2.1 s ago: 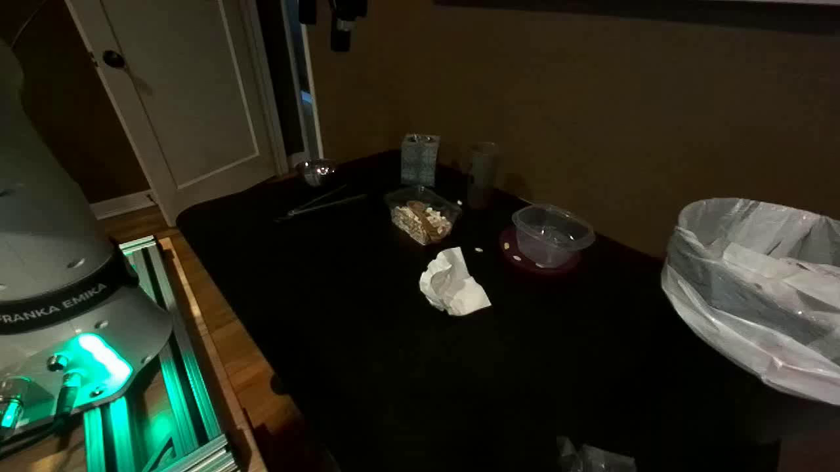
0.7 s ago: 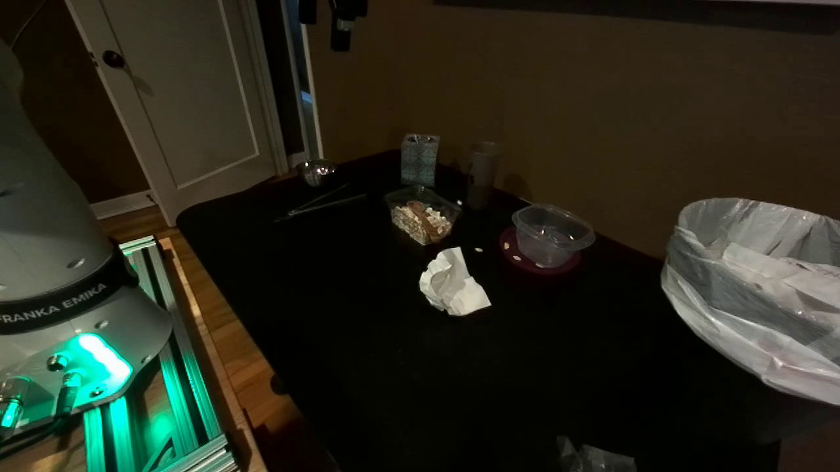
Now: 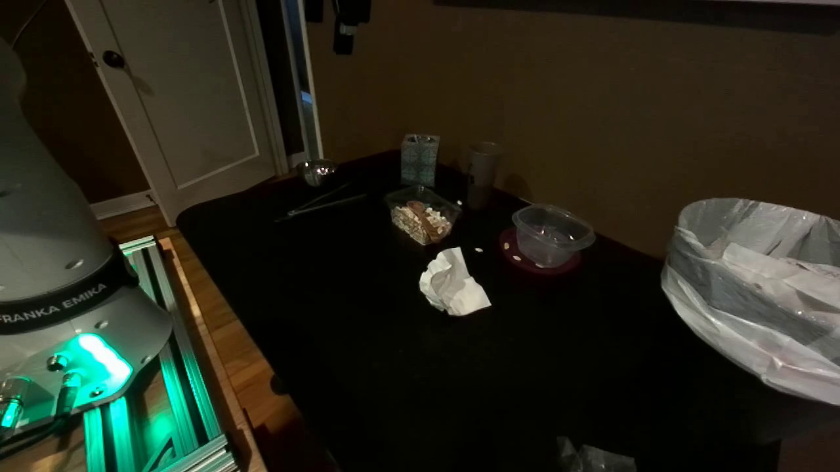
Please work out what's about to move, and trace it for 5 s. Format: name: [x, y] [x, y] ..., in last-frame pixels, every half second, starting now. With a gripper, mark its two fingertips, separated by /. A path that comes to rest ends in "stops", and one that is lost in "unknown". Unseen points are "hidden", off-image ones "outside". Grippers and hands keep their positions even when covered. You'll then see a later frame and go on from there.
gripper: [344, 53]/[316, 23] [351, 82]/[331, 46] [355, 124]/[341, 86] [356, 126]/[342, 88] [367, 145]/[359, 99] [396, 176]/[393, 128] [395, 193]/[395, 144] [408, 191]/[413, 141] [413, 221]/[417, 172] [413, 223]/[415, 174] [424, 211]/[420, 163]

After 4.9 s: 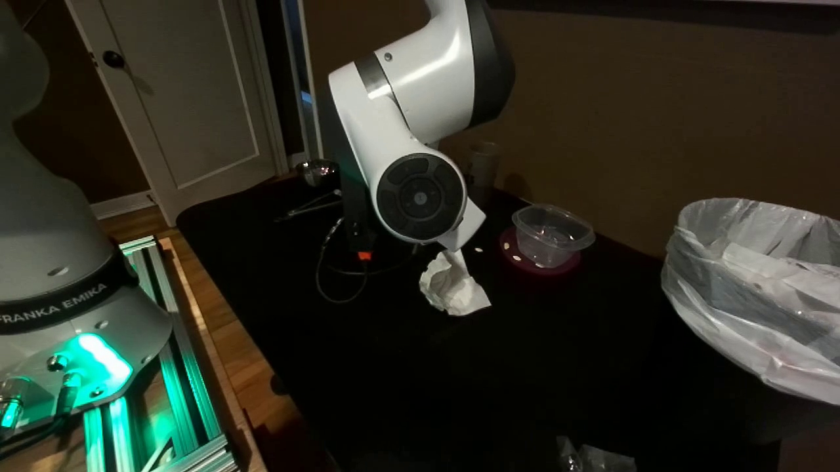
gripper: [418, 211]/[414, 163] [444, 228]/[442, 182] [448, 255]/[449, 210] [434, 261]/[437, 219] [426, 251]/[431, 209] [427, 246]/[432, 205] [426, 240]/[430, 199] [430, 237]/[433, 196] [428, 241]/[431, 200] [432, 242]/[435, 200] [434, 235]/[437, 206]

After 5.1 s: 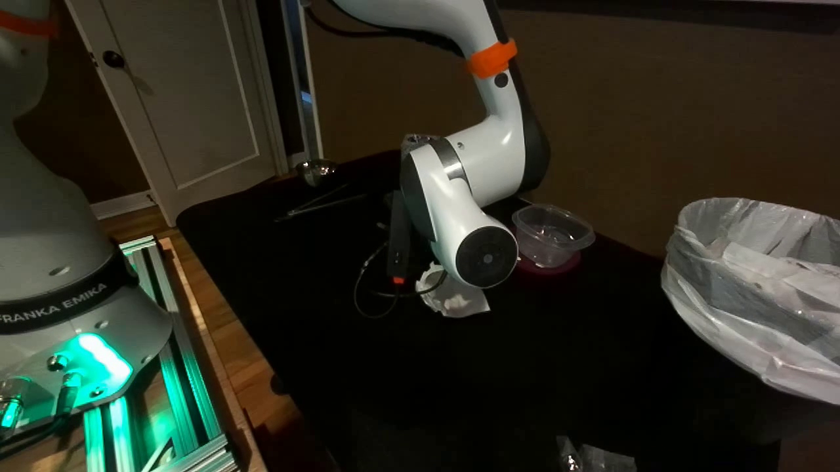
gripper: [434, 234]/[437, 207] [435, 223]/[436, 217] [433, 208]/[433, 202] [437, 192]/[436, 185] [440, 194]/[437, 188] [433, 192]/[430, 186] [440, 198]/[436, 192] [435, 168]/[430, 164] [431, 180]/[426, 177] [409, 208]/[405, 205] [394, 226]/[390, 222]

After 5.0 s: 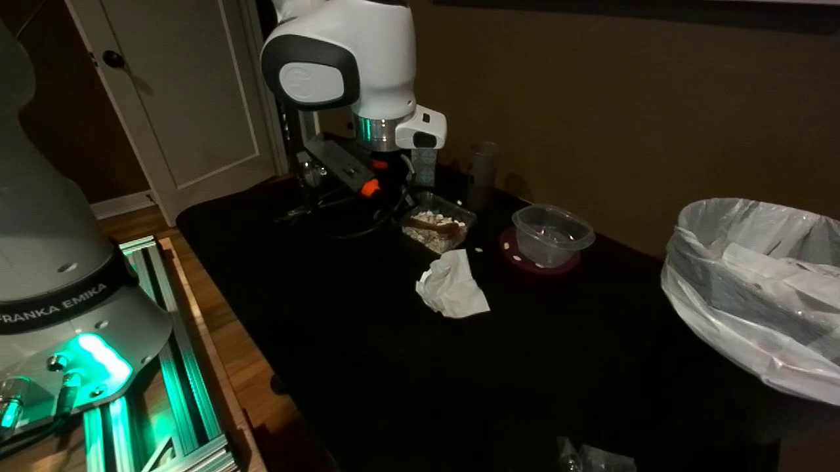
wooden spoon: [425, 224] [415, 225] [416, 219] [413, 222] [404, 229] [397, 234] [392, 233] [387, 178] [394, 132] [396, 135] [384, 134]
clear container of white beans: [436, 223] [435, 227] [434, 227] [434, 227] [433, 235] [430, 244] stops
gripper: [394, 226]/[390, 222] [385, 227]/[381, 224] [386, 218]/[381, 215] [386, 222]/[381, 219] [381, 220]/[376, 218] [365, 220]/[359, 218] [364, 221]/[358, 220] [354, 146]/[346, 146] [380, 60]/[371, 61] [392, 78]/[384, 78] [381, 84]/[373, 81]

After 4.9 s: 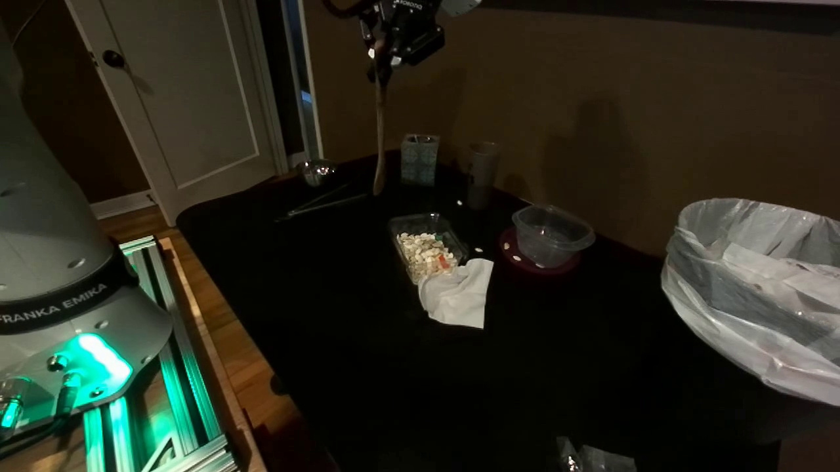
wooden spoon: [381, 130] [392, 144] [404, 158] [418, 178] [428, 195] [428, 200] [426, 201] [424, 201] [421, 201] [422, 205] [422, 209]
gripper: [384, 81]/[376, 78] [380, 92]/[374, 87] [391, 95]/[385, 90] [417, 125]/[413, 122] [425, 145]/[422, 142] [427, 152]/[424, 148] [427, 149]/[424, 146] [419, 158]/[416, 154] [426, 158]/[424, 153] [429, 161]/[427, 157] [434, 166]/[432, 162]

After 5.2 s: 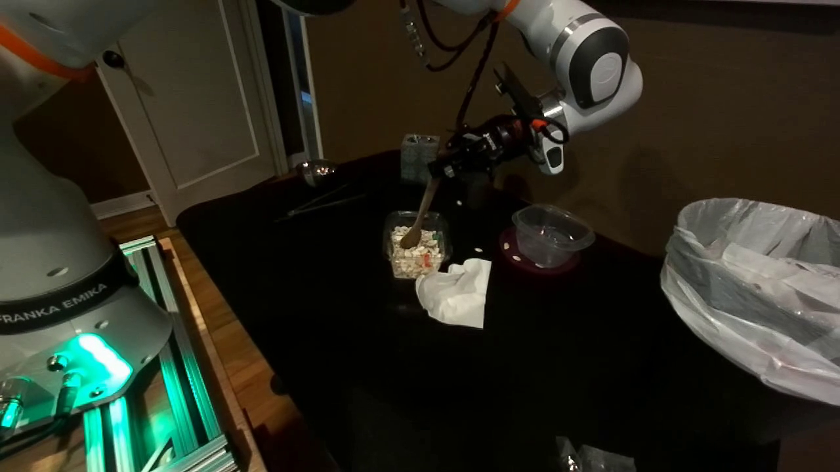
wooden spoon: [423, 211] [416, 209] [410, 206] [405, 202] [404, 196] [404, 193] [404, 191] [404, 187] [403, 183] stops
clear container of white beans: [417, 244] [408, 233] [398, 221] [391, 212] [390, 208] [390, 205] stops
gripper: [433, 176]/[431, 171] [426, 191]/[425, 185] [423, 200]/[423, 194] [420, 198]/[420, 192] [420, 190]/[420, 185] [418, 185]/[417, 180] [419, 186]/[419, 181] [414, 184]/[413, 179] stops

